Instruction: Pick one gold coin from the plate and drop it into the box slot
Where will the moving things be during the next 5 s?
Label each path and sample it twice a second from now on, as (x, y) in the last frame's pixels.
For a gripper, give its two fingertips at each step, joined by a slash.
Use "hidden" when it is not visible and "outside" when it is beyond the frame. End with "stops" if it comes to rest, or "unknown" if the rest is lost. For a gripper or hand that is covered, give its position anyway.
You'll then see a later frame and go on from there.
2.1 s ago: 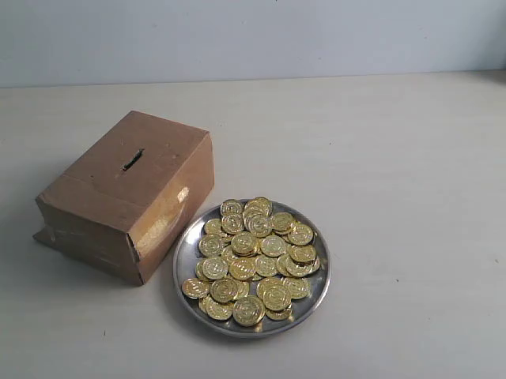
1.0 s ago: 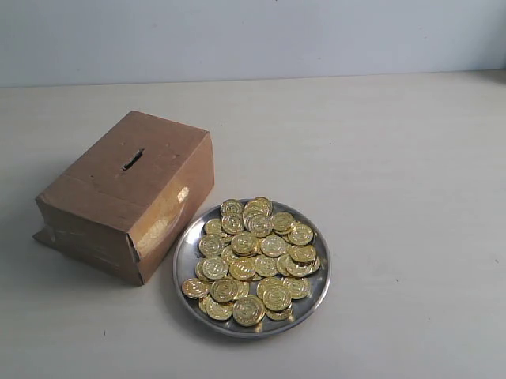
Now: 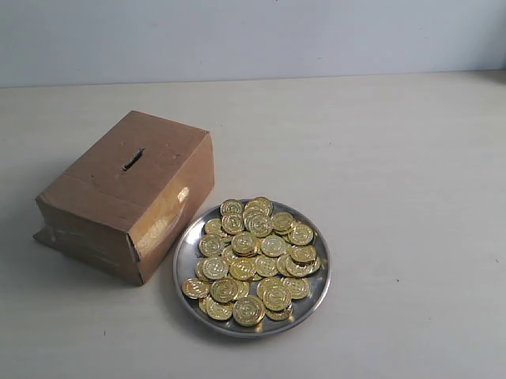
robot's right gripper: outside outside (362, 141)/(362, 140) (266, 206)/(266, 205) (263, 246)/(263, 245) (268, 303)/(277, 269) (275, 316)/(280, 280) (274, 315)/(280, 280) (273, 310)/(278, 280) (273, 308)/(278, 279) (270, 287)/(273, 273)

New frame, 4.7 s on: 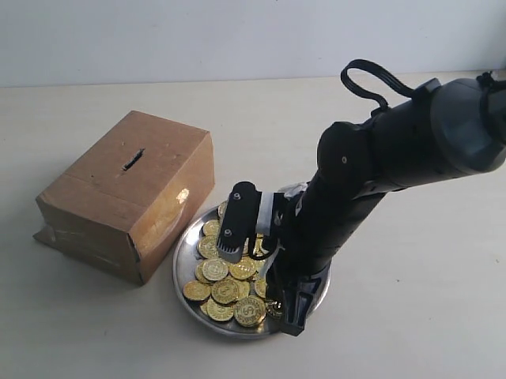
round metal plate of coins: (252, 269) (252, 269) (253, 269) (265, 268) (272, 268) stops
robot's right gripper: (272, 302)/(276, 278) (268, 288)/(272, 266) (267, 303)/(273, 270) (251, 304)/(257, 270) (253, 306)/(261, 272) (261, 304)/(274, 273) (261, 303)/(273, 276) (258, 292)/(271, 264) (253, 278)/(259, 243) (249, 265)/(256, 229) (249, 262)/(255, 227)

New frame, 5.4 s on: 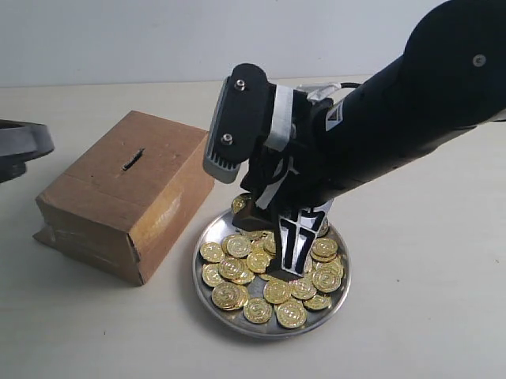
gold coin: (242, 205) (241, 197) (238, 187) hidden hidden hidden hidden (140, 124) hidden hidden hidden
robot's left gripper: (26, 161)/(54, 139) (180, 189)/(197, 163) (223, 202)/(241, 178) (249, 204)/(266, 182) (253, 197)/(262, 184) (257, 191)/(258, 190) (243, 173)/(243, 173) (135, 124)/(136, 124) (131, 146)/(132, 147) (134, 147)/(135, 147) (139, 162)/(140, 163)
robot's right gripper: (239, 228)/(248, 192) (237, 215)/(246, 178) (235, 210)/(244, 174) (233, 206)/(243, 170) (233, 206)/(243, 170) (233, 206)/(243, 170) (237, 144)/(251, 107) (273, 100)/(273, 100) (274, 106)/(274, 105) (274, 107)/(274, 107) (275, 112)/(275, 112)

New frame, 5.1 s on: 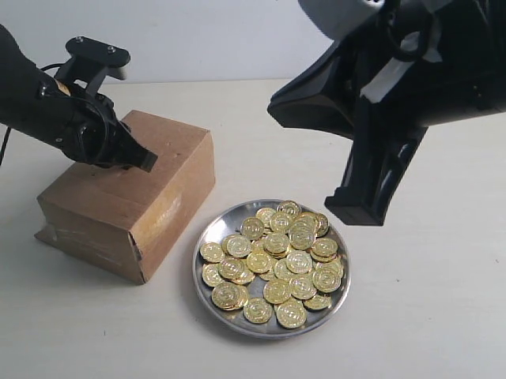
robot's left gripper: (138, 160)/(142, 162) (108, 107)/(138, 121) outside outside outside outside outside outside outside outside outside
robot's right gripper: (275, 113)/(276, 112) (275, 113)/(276, 112) (275, 113)/(276, 112) (350, 21)/(350, 20) outside outside outside outside outside outside outside

